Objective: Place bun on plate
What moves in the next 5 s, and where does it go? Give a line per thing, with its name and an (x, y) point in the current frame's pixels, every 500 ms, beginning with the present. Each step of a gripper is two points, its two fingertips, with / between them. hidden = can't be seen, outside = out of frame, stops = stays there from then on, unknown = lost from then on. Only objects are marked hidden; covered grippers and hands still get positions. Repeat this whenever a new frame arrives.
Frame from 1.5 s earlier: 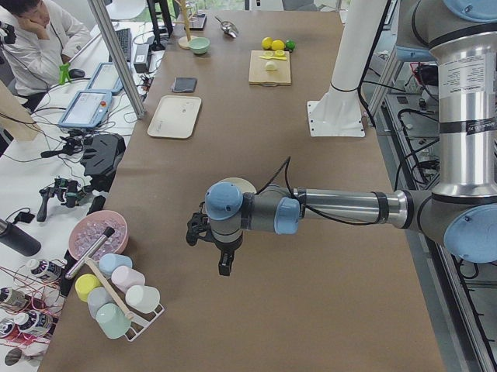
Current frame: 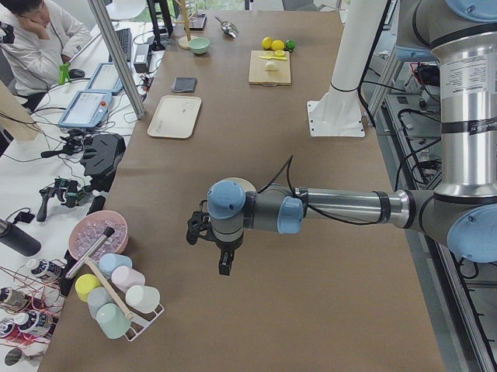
round cream plate: (234, 198) (234, 198) (234, 198) (234, 198) (234, 198) (234, 198) (233, 195) (232, 178) (230, 160) (233, 134) (238, 119)
robot's left gripper: (226, 268)/(232, 240) (201, 250)/(210, 224) (191, 239)/(202, 214) (193, 226)/(206, 204) (205, 226)/(216, 205) (220, 228)/(228, 208) (227, 229)/(233, 212) (230, 215)/(230, 214) (226, 188)/(226, 187) (229, 152)/(229, 151) (240, 133)/(240, 132)
robot's right gripper: (251, 3)/outside (248, 3)/outside (247, 3)/outside (247, 14)/(246, 7) (246, 30)/(246, 23) (247, 35)/(246, 28) stops

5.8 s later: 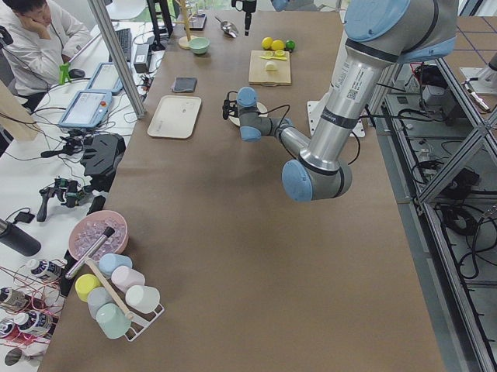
pale bun: (271, 66) (271, 66) (271, 66) (271, 66) (271, 66) (271, 66) (270, 65) (266, 63) (260, 70) (256, 84) (252, 98)
robot's left gripper: (241, 126)/(242, 115) (218, 134)/(221, 116) (194, 163)/(202, 145) (190, 169)/(199, 150) (191, 169)/(201, 151) (194, 170)/(203, 151) (194, 171)/(203, 152) (194, 170)/(203, 152) (194, 172)/(203, 153) (194, 177)/(203, 158) (195, 178)/(203, 159)
robot's right gripper: (247, 40)/(247, 33) (252, 51)/(254, 44) (260, 62)/(262, 54) (269, 68)/(269, 60) (271, 70)/(271, 64) (271, 71)/(271, 66) (271, 70)/(271, 66) (266, 64)/(267, 62) (257, 74)/(258, 72) (249, 95)/(250, 93) (248, 107)/(251, 101)

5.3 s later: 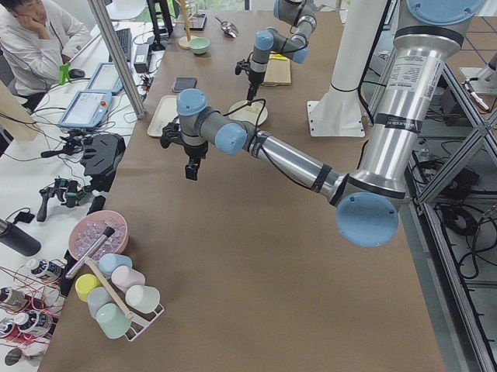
robot's left gripper: (194, 179)/(202, 159) (184, 195)/(194, 174) (200, 258)/(210, 231) (220, 285)/(225, 255) (216, 281)/(220, 252) (211, 278)/(216, 248) (210, 277)/(215, 247) (209, 276)/(214, 246) (208, 275)/(214, 246) (214, 279)/(219, 250) (213, 277)/(219, 249)
robot's right gripper: (249, 107)/(253, 98) (245, 96)/(250, 87) (233, 72)/(237, 63) (227, 46)/(230, 39) (232, 20)/(232, 12) (252, 7)/outside (258, 6)/outside stops

